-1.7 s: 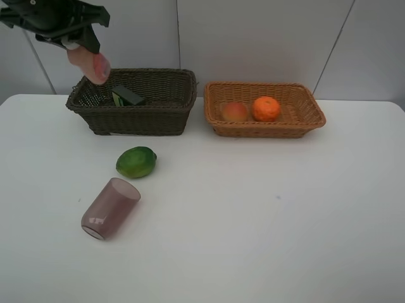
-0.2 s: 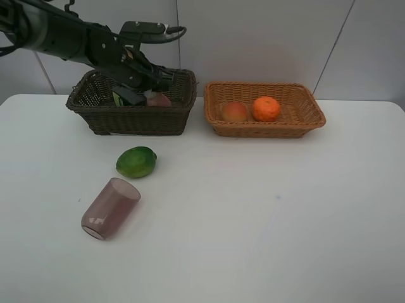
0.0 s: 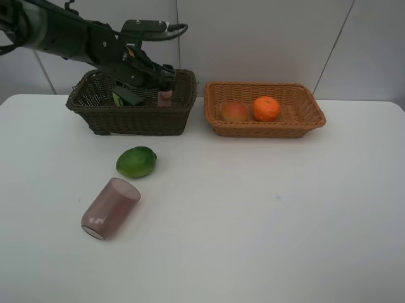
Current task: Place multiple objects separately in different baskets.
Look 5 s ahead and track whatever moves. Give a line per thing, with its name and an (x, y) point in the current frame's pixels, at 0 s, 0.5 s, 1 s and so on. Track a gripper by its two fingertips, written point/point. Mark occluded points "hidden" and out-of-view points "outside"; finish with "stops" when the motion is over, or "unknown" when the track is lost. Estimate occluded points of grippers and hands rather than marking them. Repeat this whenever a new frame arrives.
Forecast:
pink bottle with white cap: (165, 100) (169, 97) (174, 95) stops
translucent purple cup: (111, 208) (111, 208) (111, 208) (111, 208) (111, 208) (111, 208) (111, 208) (111, 208) (111, 208) (112, 189) (115, 157)
black robot gripper: (171, 88)/(144, 85) (160, 117)/(128, 112) (149, 146)/(111, 138) (134, 183)/(95, 170) (127, 202)/(91, 187) (127, 209)/(95, 193) (130, 212)/(100, 196) (133, 215)/(104, 198) (133, 215)/(106, 200) (134, 194)/(108, 180) (139, 159)/(110, 147)

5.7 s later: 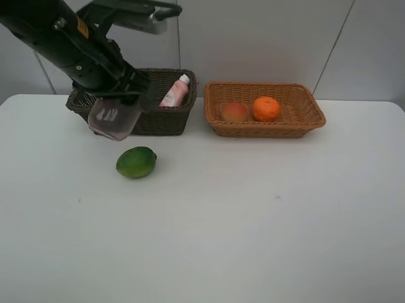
translucent purple cup: (119, 112) (135, 59) (140, 65) (145, 79) (151, 91) (154, 92) stops
black robot gripper: (146, 110)/(114, 100) (156, 57)/(130, 48) (158, 64)/(134, 59) (162, 79)/(138, 74) (167, 91)/(142, 86) (172, 84)/(141, 80) (165, 73)/(137, 68) (153, 101)/(122, 93) (141, 130)/(108, 118) (137, 149)/(116, 135) (141, 168)/(127, 149)

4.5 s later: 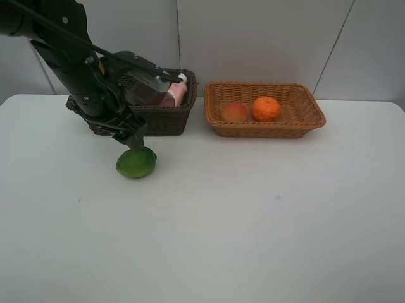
green lime: (136, 162) (136, 162) (136, 162) (136, 162) (137, 164) (138, 166) (147, 158) (184, 124) (221, 90) (249, 64) (240, 75)
black robot gripper: (137, 150)/(117, 136) (142, 168)/(127, 150) (146, 177)/(130, 155) (147, 183)/(131, 157) (147, 186)/(132, 159) (147, 184)/(132, 160) (157, 176)/(142, 153) (194, 143)/(178, 123) (231, 110)/(215, 92) (259, 86)/(243, 70) (249, 98)/(235, 78)

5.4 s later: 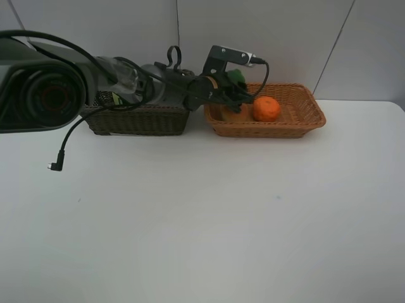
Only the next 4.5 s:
green lime: (234, 83) (233, 91) (223, 101) stops
black robot gripper: (240, 107)/(229, 85) (241, 110)/(232, 84) (244, 93)/(224, 80) (144, 77)/(116, 67) (39, 72)/(13, 63) outside outside outside outside outside

